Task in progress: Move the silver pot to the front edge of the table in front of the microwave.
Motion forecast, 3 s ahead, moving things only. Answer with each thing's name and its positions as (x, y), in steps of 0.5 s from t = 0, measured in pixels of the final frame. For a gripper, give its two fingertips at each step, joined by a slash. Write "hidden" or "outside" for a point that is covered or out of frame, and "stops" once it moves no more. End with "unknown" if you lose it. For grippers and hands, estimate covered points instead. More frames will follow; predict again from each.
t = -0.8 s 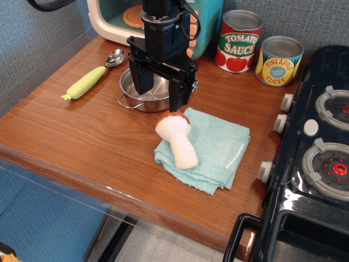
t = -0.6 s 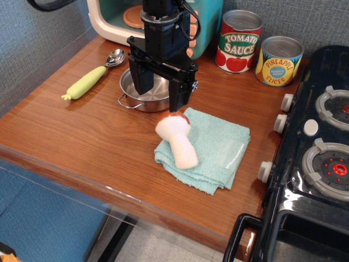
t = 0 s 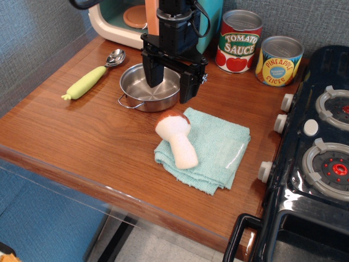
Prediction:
silver pot: (151, 87) (150, 86) (142, 78) (134, 70) (102, 100) (95, 116) (88, 133)
black robot gripper: (154, 86)/(184, 103) (160, 86)/(188, 101) (158, 85)/(175, 94) (155, 83)/(162, 88) (125, 115)/(131, 120) (115, 127)/(124, 135) (104, 140)/(117, 151)

